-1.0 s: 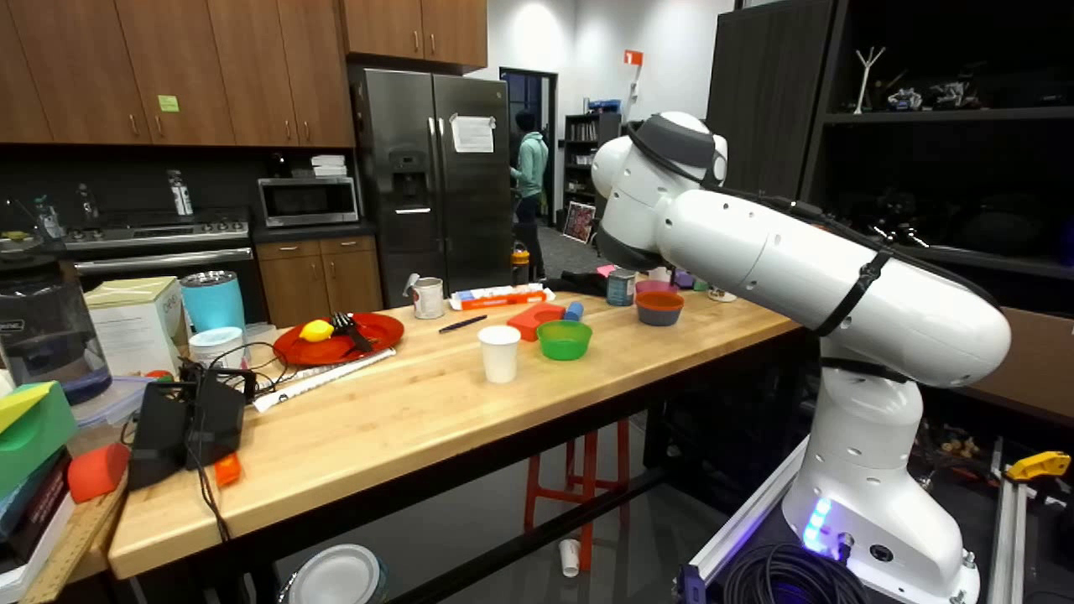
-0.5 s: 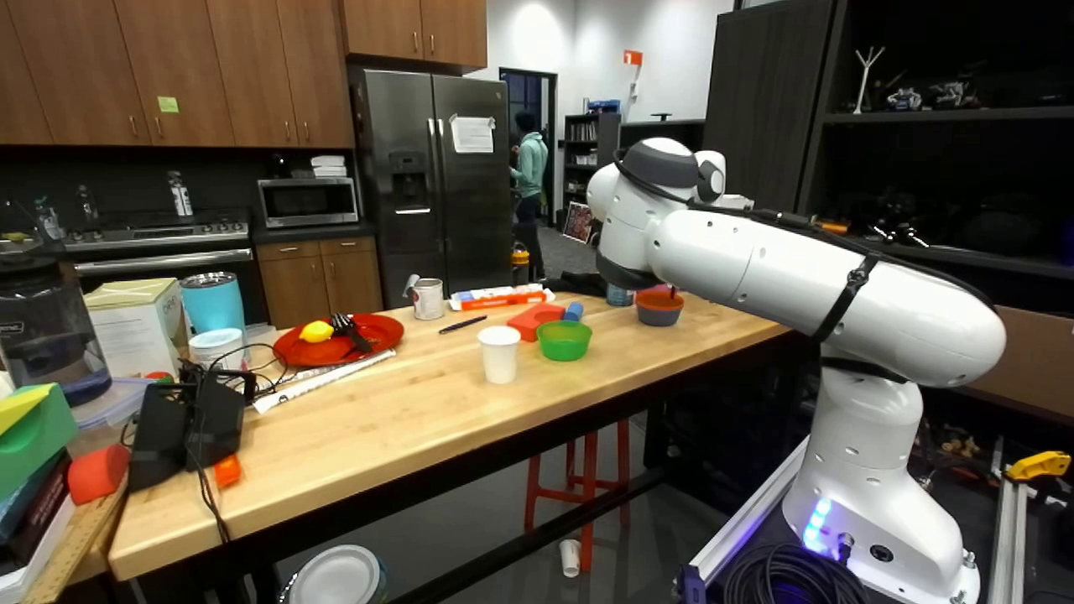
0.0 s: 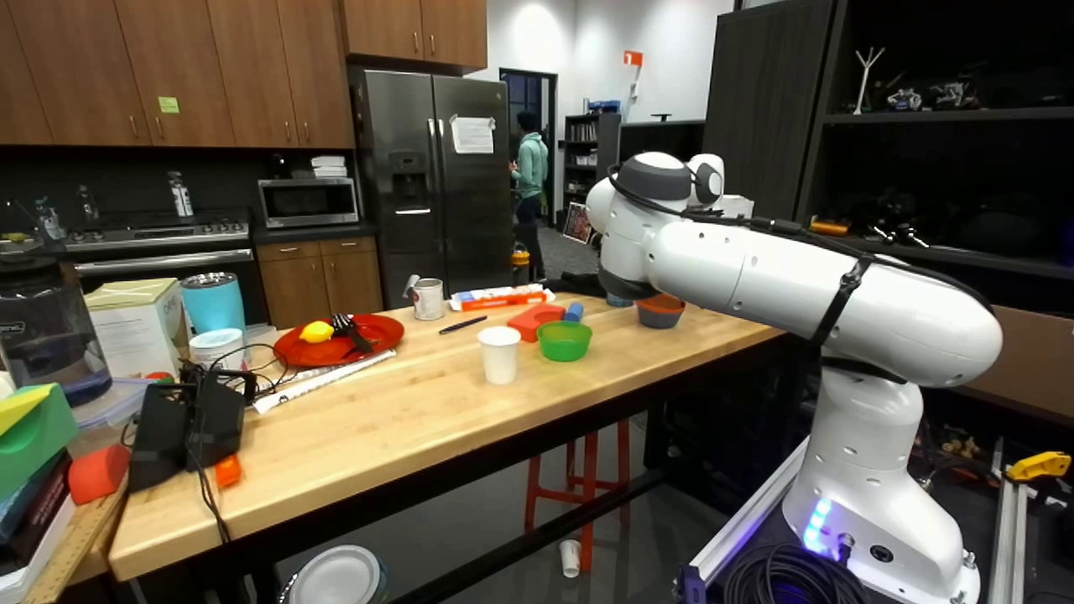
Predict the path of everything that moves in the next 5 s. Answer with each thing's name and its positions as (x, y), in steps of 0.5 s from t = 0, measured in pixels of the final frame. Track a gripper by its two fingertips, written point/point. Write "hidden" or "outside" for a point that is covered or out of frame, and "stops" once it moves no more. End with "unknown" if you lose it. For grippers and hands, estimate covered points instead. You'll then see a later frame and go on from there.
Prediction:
orange plastic bowl: (661, 309) (666, 310) (666, 310) hidden hidden hidden hidden (634, 325) stops
gripper: (683, 307)/(702, 308) (692, 307)/(693, 307) (692, 303)/(693, 303) (699, 275)/(700, 275) (693, 251)/(694, 251) (663, 262)/(664, 262) (655, 295)/(656, 295) (656, 315)/(660, 315) (663, 300)/(680, 298) (669, 268)/(693, 260) (667, 246)/(691, 232)

